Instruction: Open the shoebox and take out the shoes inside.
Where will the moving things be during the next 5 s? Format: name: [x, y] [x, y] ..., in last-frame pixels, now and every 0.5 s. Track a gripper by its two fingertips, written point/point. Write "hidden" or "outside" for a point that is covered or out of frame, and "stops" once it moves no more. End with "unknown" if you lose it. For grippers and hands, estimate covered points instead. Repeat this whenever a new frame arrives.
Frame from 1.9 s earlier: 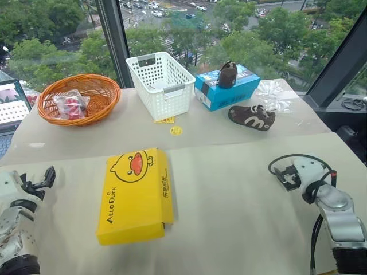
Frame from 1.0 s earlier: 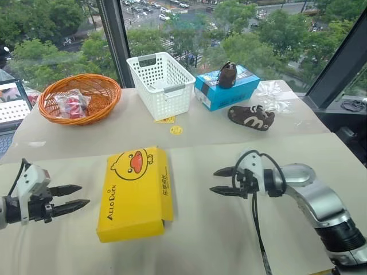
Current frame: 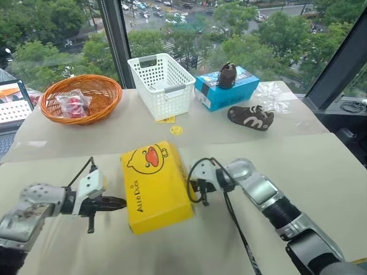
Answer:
yellow duck shoebox: [158, 187] [165, 182] [173, 177] [177, 174] [177, 174] [177, 173] [177, 170] [160, 169] [143, 182] [147, 182] [148, 183]
left gripper: [128, 205]/[127, 202] [127, 196]/[126, 194] [126, 187]/[126, 185] [116, 185]/[115, 183] [115, 206]/[114, 204] [116, 216]/[115, 214] [119, 226]/[118, 223] [109, 232]/[107, 229] [85, 237]/[83, 234] [97, 219]/[95, 216] [103, 195]/[102, 192]
right gripper: [180, 186]/[180, 184] [195, 186]/[195, 184] [210, 186]/[211, 184] [219, 180]/[220, 179] [208, 174]/[208, 172] [201, 168]/[201, 166] [197, 162]/[196, 159] [150, 164]/[150, 162] [102, 176]/[102, 174] [134, 152]/[134, 150] [156, 157]/[156, 155]

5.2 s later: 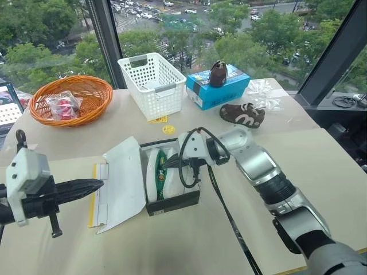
yellow duck shoebox: [148, 183] [148, 183] [148, 183] [148, 183] [147, 182] [143, 178] [137, 168] [140, 165] [141, 164] [136, 162] [136, 162]
green shoe with white sole: [174, 175] [174, 175] [173, 175] [173, 175] [172, 174] [170, 167] [165, 158] [168, 156] [167, 159] [156, 159] [165, 162]
green shoe with white sole: [158, 175] [158, 175] [158, 175] [158, 175] [157, 175] [153, 170] [146, 162] [149, 161] [150, 161] [144, 160] [146, 160]
left gripper: [104, 184]/[103, 182] [107, 185]/[106, 183] [110, 187]/[110, 185] [113, 189]/[113, 187] [116, 188]/[115, 186] stops
right gripper: [161, 167]/[161, 165] [168, 173]/[166, 165] [169, 176]/[166, 171] [171, 179]/[167, 175] [172, 178]/[169, 174] [172, 171]/[170, 167] [168, 162]/[166, 158] [172, 160]/[170, 156] [172, 160]/[171, 157] [172, 149]/[171, 147] [178, 142]/[177, 134]

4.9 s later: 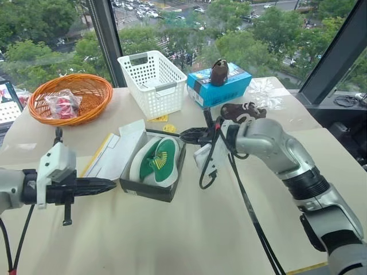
yellow duck shoebox: [136, 162] [136, 162] [136, 162] [136, 162] [136, 162] [136, 162] [136, 162] [134, 163] [134, 164] [132, 166] [130, 169]
green shoe with white sole: [165, 162] [165, 162] [165, 162] [163, 163] [163, 161] [163, 161] [161, 161] [160, 163] [160, 165] [157, 169] [154, 173]
green shoe with white sole: [146, 160] [146, 160] [146, 160] [148, 160] [148, 160] [148, 160] [146, 161] [144, 162] [143, 162] [139, 164] [135, 165]
left gripper: [116, 186]/[116, 183] [118, 186]/[118, 183] [120, 187]/[120, 185] [120, 188]/[119, 186] [120, 187]/[120, 185] [121, 187]/[121, 185] [122, 188]/[122, 185] [124, 189]/[123, 187] [125, 189]/[125, 187] stops
right gripper: [180, 137]/[179, 135] [171, 160]/[165, 131] [157, 167]/[150, 143] [161, 179]/[156, 158] [161, 171]/[160, 168] [168, 158]/[165, 146] [179, 153]/[167, 130] [176, 148]/[159, 133] [173, 153]/[157, 143] [166, 162]/[155, 154] [159, 171]/[152, 164]

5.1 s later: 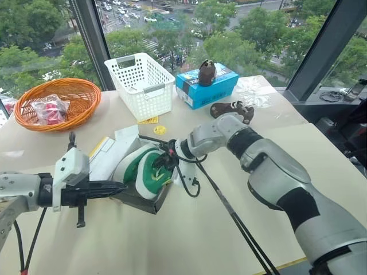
yellow duck shoebox: [130, 170] [130, 169] [130, 168] [130, 168] [130, 168] [131, 164] [132, 161] [132, 162] [132, 162] [132, 161] [129, 161]
green shoe with white sole: [154, 174] [149, 173] [146, 170] [145, 170] [144, 169] [148, 141] [180, 111] [230, 137] [235, 151] stops
green shoe with white sole: [135, 165] [133, 164] [131, 164] [131, 164] [131, 164] [133, 161] [137, 158] stops
left gripper: [127, 188]/[127, 186] [128, 186]/[128, 184] [128, 184]/[128, 182] [128, 186]/[127, 184] [127, 188]/[127, 186] [129, 186]/[129, 183] [132, 184]/[131, 182] [132, 183]/[132, 180] [130, 180]/[129, 178] [113, 172]/[113, 170] [101, 178]/[100, 175]
right gripper: [157, 173]/[152, 166] [158, 165]/[152, 157] [161, 156]/[154, 147] [152, 174]/[144, 167] [143, 180]/[137, 175] [144, 150]/[141, 146] [171, 116]/[168, 111] [223, 140]/[220, 136] [229, 155]/[225, 148] [209, 150]/[203, 134] [162, 152]/[147, 136]

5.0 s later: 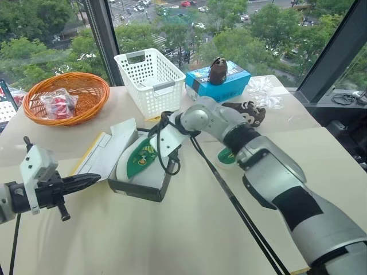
yellow duck shoebox: [129, 161] [124, 162] [125, 162] [126, 163] [125, 162] [124, 162] [124, 162] [124, 162] [127, 159] [138, 143] [146, 152]
green shoe with white sole: [235, 151] [232, 151] [231, 151] [226, 152] [228, 151] [229, 151] stops
green shoe with white sole: [138, 158] [132, 160] [133, 161] [141, 163] [141, 162] [142, 161] [142, 162] [142, 162] [141, 158] [140, 137] [139, 114]
left gripper: [101, 178]/[100, 175] [99, 182]/[98, 180] [101, 182]/[101, 179] [105, 177]/[105, 175] [110, 176]/[109, 174] [113, 176]/[112, 173] [113, 177]/[112, 174] [113, 178]/[112, 175] [115, 177]/[114, 175] stops
right gripper: [162, 152]/[147, 136] [144, 158]/[126, 143] [140, 167]/[125, 154] [151, 168]/[145, 156] [153, 156]/[145, 147] [156, 152]/[141, 140] [152, 159]/[138, 147] [148, 167]/[134, 155] [143, 157]/[134, 149] [143, 128]/[138, 122] [149, 108]/[150, 99]

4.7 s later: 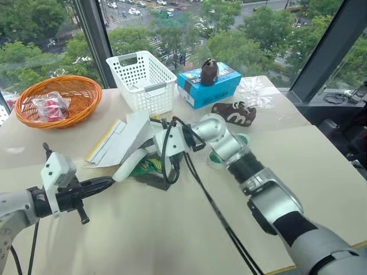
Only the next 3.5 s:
yellow duck shoebox: [142, 149] [148, 154] stops
green shoe with white sole: [139, 164] [139, 81] [240, 66] [244, 110] [249, 155] [246, 164] [246, 165] [246, 167]
left gripper: [116, 180]/[115, 178] [118, 178]/[116, 176] [123, 179]/[122, 176] [127, 179]/[126, 177] [130, 180]/[129, 177] [126, 178]/[125, 176] [118, 175]/[117, 172] [105, 171]/[104, 168]
right gripper: [143, 152]/[139, 147] [154, 79]/[157, 66] [248, 73]/[249, 68] [254, 117]/[255, 112] [260, 161]/[260, 156] [262, 170]/[262, 166] [271, 172]/[271, 168] [275, 172]/[275, 170]

